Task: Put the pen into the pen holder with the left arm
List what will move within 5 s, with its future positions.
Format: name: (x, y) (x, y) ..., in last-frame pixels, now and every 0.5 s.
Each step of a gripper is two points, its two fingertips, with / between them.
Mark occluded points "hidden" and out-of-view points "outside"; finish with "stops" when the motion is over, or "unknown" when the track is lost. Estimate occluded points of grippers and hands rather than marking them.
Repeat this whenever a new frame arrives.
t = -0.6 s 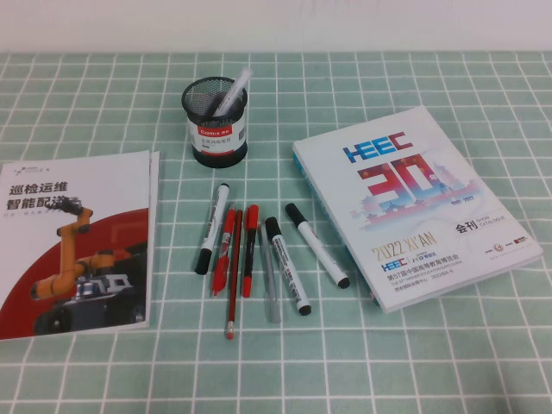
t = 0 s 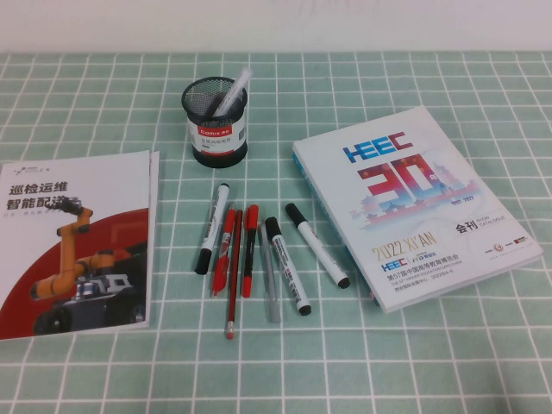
robot's left gripper: outside outside outside outside (7, 294)/(7, 294) (126, 219)/(126, 219) (204, 200)/(204, 200) (211, 218)/(217, 220) (196, 214)/(219, 222) (197, 221)/(219, 228) (200, 228)/(219, 235)

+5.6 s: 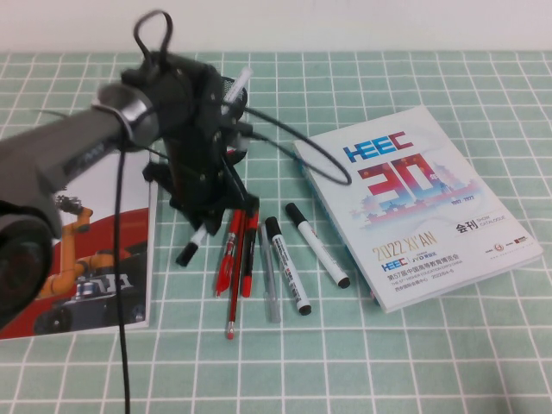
white marker with black cap: (206, 225) (220, 92) (214, 29) (197, 36) (202, 51) (201, 82) (199, 99) stops
robot's left gripper: (205, 227)/(213, 229) (219, 74)/(227, 77) (229, 11)/(238, 14) (191, 38)/(199, 39) (201, 62)/(209, 63) (201, 69)/(213, 71) (193, 59)/(212, 63) outside (53, 128)/(53, 128) (10, 249)/(10, 249) outside

